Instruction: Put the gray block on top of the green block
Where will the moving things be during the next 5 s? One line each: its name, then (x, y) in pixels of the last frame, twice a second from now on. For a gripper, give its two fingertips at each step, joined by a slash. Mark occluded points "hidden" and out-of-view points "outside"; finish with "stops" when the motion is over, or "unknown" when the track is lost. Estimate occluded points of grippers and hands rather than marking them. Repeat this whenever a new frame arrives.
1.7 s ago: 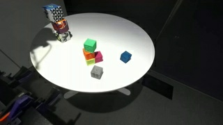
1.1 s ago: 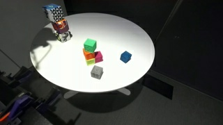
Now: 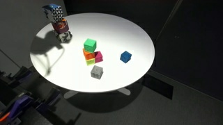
gripper: outside outside outside (65, 9)/outside (68, 18)/(70, 7) (68, 18)/(70, 7) (73, 25)/(73, 14) (88, 39)/(83, 27) (98, 50)/(89, 39) (100, 58)/(88, 48) (100, 60)/(88, 50)

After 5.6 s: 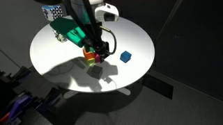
gray block: (97, 72) (97, 72) (97, 72) (97, 72) (97, 72) (97, 72) (97, 73) (99, 73) (101, 68) (101, 62) (99, 55)
gripper: (102, 62)/(89, 53) (104, 67)/(90, 59) (105, 69)/(91, 63) (105, 71)/(91, 65) (103, 72)/(90, 66) (104, 74)/(91, 68) (104, 73)/(92, 68) (104, 73)/(98, 70) (106, 69)/(99, 64) (105, 62)/(98, 57) (104, 56)/(97, 52)

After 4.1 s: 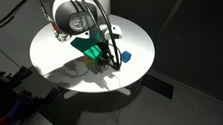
gray block: (101, 67) (100, 60) (99, 53) (97, 48) (94, 44) (92, 40) (90, 38) (88, 37) stops
gripper: (106, 67)/(99, 63) (105, 60)/(98, 56) (104, 54)/(97, 50) (101, 48)/(95, 44) (98, 43)/(92, 39) (96, 41)/(90, 37) (95, 40)/(89, 35) (93, 38)/(87, 34) (91, 37)/(85, 32) (91, 38)/(85, 34) (92, 39)/(86, 34)

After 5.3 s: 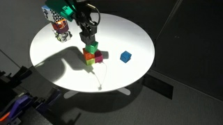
gripper: (91, 39)/(85, 35) (92, 39)/(86, 35) (92, 39)/(87, 35) (94, 40)/(85, 33) (95, 40)/(84, 33) (94, 40)/(83, 32) (94, 39)/(83, 32) (94, 37)/(83, 30) (93, 35)/(82, 27) (89, 33)/(78, 25) (81, 34)/(69, 26)

